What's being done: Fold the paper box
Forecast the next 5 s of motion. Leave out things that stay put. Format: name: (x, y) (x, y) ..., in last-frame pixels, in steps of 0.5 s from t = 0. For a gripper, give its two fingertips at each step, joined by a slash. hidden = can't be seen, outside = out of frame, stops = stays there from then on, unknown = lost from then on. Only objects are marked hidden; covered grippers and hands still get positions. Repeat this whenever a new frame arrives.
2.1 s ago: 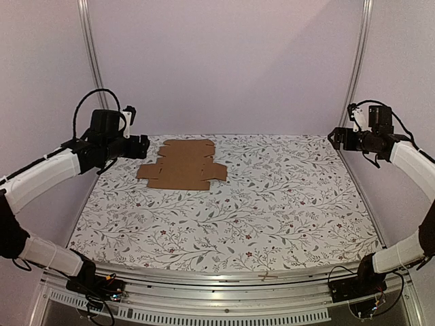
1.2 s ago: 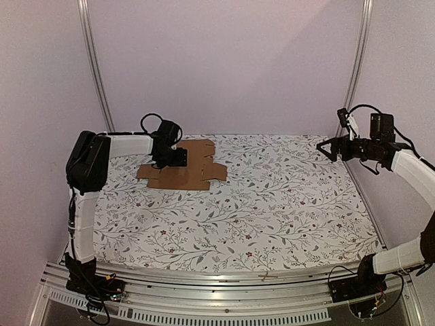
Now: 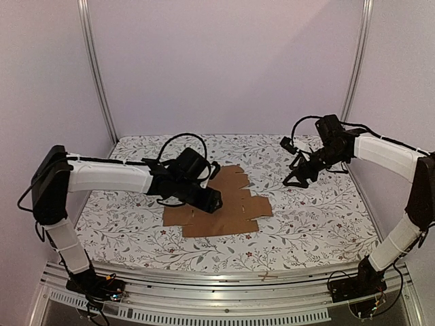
brown cardboard box blank: (217, 203) (217, 203) (217, 203) (214, 199) (201, 191) (201, 204) (198, 196) (191, 219) (187, 237) (187, 237) (203, 234)
robot's left gripper: (204, 199)/(221, 205) (163, 201)/(182, 201) (150, 188)/(168, 185) (143, 185)/(160, 181) (139, 183)/(156, 178) (106, 163)/(125, 158) (105, 160)/(124, 156) (121, 161)/(140, 159) (151, 190)/(167, 191) (157, 223)/(171, 225) (180, 250)/(184, 252)
robot's right gripper: (284, 183)/(290, 168) (267, 213)/(269, 192) (262, 220)/(260, 200) (259, 208)/(258, 202) (251, 181)/(251, 180) (247, 181)/(247, 181) (247, 190)/(247, 190) (266, 186)/(268, 188) (288, 188)/(292, 185) (268, 203)/(272, 197) (266, 209)/(269, 204)

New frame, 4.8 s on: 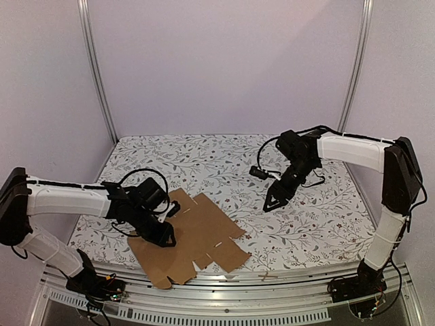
brown cardboard box blank: (187, 237) (229, 229) (238, 225) (243, 222) (244, 222) (245, 223) (245, 227) (232, 233) (228, 236) stops
robot's left gripper: (169, 243)/(175, 246) (217, 240)/(220, 241) (221, 201)/(233, 202) (214, 197)/(227, 198) (216, 201)/(225, 202) (213, 199)/(223, 200) (218, 205)/(220, 205) (199, 213)/(199, 213) (194, 218)/(197, 218) (199, 220)/(204, 219) (207, 227)/(212, 227)
robot's right gripper: (265, 210)/(269, 204) (274, 198)/(280, 194) (293, 193)/(304, 191) (293, 206)/(305, 205) (292, 209)/(303, 209) (291, 210)/(301, 210) (283, 205)/(293, 205) (271, 193)/(280, 190) (243, 218)/(249, 216) stops

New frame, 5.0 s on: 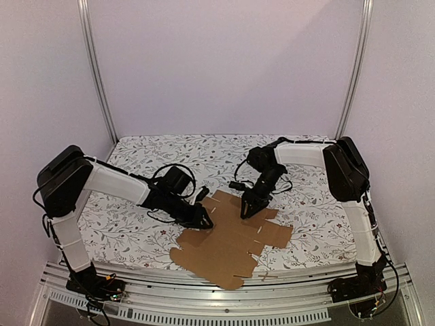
robot's left gripper: (207, 227)/(213, 227) (206, 219)/(214, 219) (193, 204)/(203, 205) (189, 205)/(199, 206) (186, 196)/(197, 197) (194, 185)/(204, 191) (201, 183)/(209, 188) (205, 187)/(209, 189) (204, 194)/(207, 196) (207, 195)/(207, 195) (212, 188)/(212, 188)
robot's right gripper: (243, 218)/(248, 217) (246, 214)/(252, 211) (278, 206)/(287, 204) (272, 215)/(279, 215) (269, 208)/(270, 209) (269, 198)/(269, 198) (268, 199)/(268, 199) (267, 200)/(267, 200) (268, 199)/(269, 199) (269, 196)/(273, 193) (253, 194)/(256, 187)

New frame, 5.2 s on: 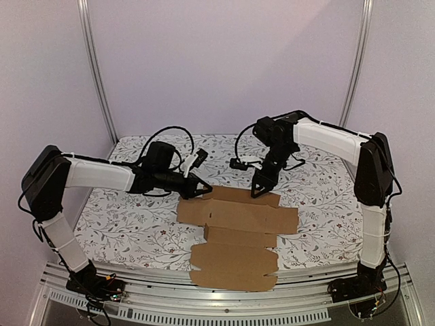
brown cardboard box blank: (236, 236) (237, 235) (236, 233) (232, 230) (230, 229) (229, 229) (229, 231) (230, 233) (232, 235) (234, 234) (235, 231)
robot's left gripper: (211, 190)/(211, 190) (211, 188)/(212, 189) (209, 186)/(209, 186) (191, 168)/(200, 173) (195, 176)/(202, 181) (192, 170)/(198, 173) (203, 181)/(208, 185) (212, 185)/(215, 189) (217, 193)/(218, 193) (215, 192)/(215, 193) (214, 190)/(215, 190)
robot's right gripper: (253, 197)/(255, 191) (253, 193)/(255, 185) (253, 192)/(254, 192) (253, 192)/(254, 191) (252, 190)/(252, 190) (251, 191)/(252, 191) (250, 191)/(250, 190) (249, 196)/(249, 195) (252, 198)/(251, 194) (278, 171)/(280, 169) (268, 183)/(270, 179)

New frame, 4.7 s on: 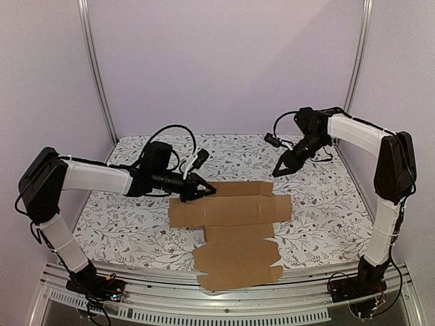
brown cardboard box blank: (235, 232) (235, 230) (236, 231) (237, 233) (239, 235) (240, 237) (239, 237) (242, 241) stops
robot's left gripper: (215, 191)/(215, 192) (214, 189)/(215, 190) (216, 190)/(216, 190) (216, 189)/(216, 189) (219, 192)/(219, 193) (222, 196)/(222, 197) (227, 186)/(228, 190) (232, 196)/(234, 200) (231, 192)/(234, 198) (232, 182)/(234, 191) (234, 200)/(234, 200)
robot's right gripper: (273, 175)/(276, 173) (267, 186)/(268, 182) (275, 172)/(277, 169) (267, 187)/(268, 184) (264, 190)/(265, 186) (262, 193)/(262, 193) (261, 192)/(261, 192) (261, 197)/(261, 197) stops

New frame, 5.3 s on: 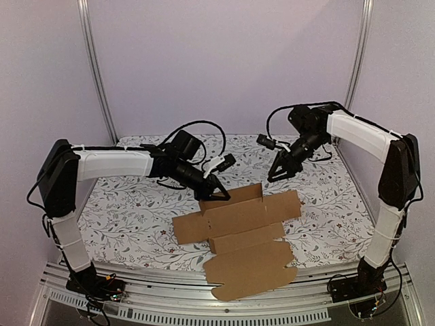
brown cardboard box blank: (243, 239) (245, 230) (248, 221) (249, 219) (249, 222) (250, 224) (248, 224) (247, 223) (253, 222) (248, 225) (245, 227)
robot's left gripper: (228, 198)/(228, 198) (221, 187)/(221, 187) (220, 183)/(220, 183) (219, 183)/(219, 183) (220, 194)/(221, 193) (220, 197)/(220, 197) (220, 199)/(220, 199) (221, 193)/(221, 193) (232, 190)/(232, 190) (230, 192)/(230, 192) (220, 184)/(224, 190)
robot's right gripper: (270, 180)/(271, 175) (284, 191)/(286, 187) (277, 198)/(281, 193) (273, 201)/(275, 199) (268, 210)/(271, 207) (263, 217)/(266, 213) (261, 219)/(264, 215) (266, 182)/(267, 173) (262, 176)/(260, 164) (258, 182)/(258, 174) (257, 179)/(257, 178)

